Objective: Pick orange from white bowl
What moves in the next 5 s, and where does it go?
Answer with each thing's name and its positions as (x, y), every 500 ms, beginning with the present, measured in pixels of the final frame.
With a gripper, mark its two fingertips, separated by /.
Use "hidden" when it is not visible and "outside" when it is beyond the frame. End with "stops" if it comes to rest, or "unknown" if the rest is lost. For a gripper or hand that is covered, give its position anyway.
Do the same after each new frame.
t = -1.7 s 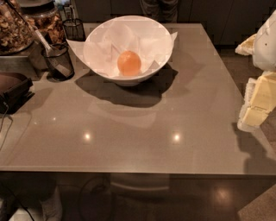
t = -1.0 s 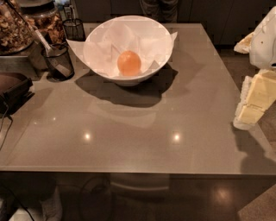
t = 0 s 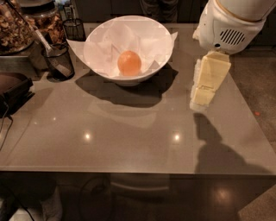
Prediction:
robot gripper: (197, 108)/(194, 37) (174, 91)/(178, 29) (155, 81)/(161, 23) (146, 73)/(155, 20) (135, 65)/(147, 17) (124, 58)/(139, 17) (117, 57)/(134, 22) (118, 56)/(137, 28) (118, 58)/(137, 36) (115, 62)/(135, 42) (113, 66)/(131, 49)

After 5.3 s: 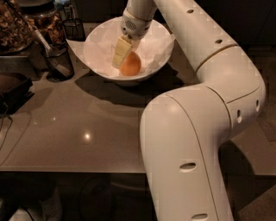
orange: (129, 63) (129, 63) (129, 63) (129, 63) (129, 63) (129, 63) (129, 63) (129, 63) (129, 63) (126, 60) (124, 51)
robot gripper: (116, 66)/(133, 50) (118, 66)/(136, 49) (118, 68)/(137, 51) (120, 70)/(139, 54) (123, 73)/(141, 57) (122, 73)/(141, 58) (121, 74)/(139, 58) (120, 73)/(137, 58) (122, 73)/(135, 59) (119, 70)/(133, 54) (118, 62)/(130, 44)

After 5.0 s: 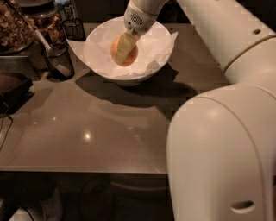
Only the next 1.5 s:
orange: (124, 51) (124, 45) (124, 45) (129, 51)
robot gripper: (118, 62)/(130, 44) (118, 59)/(129, 36) (117, 60)/(129, 35) (120, 67)/(133, 38)

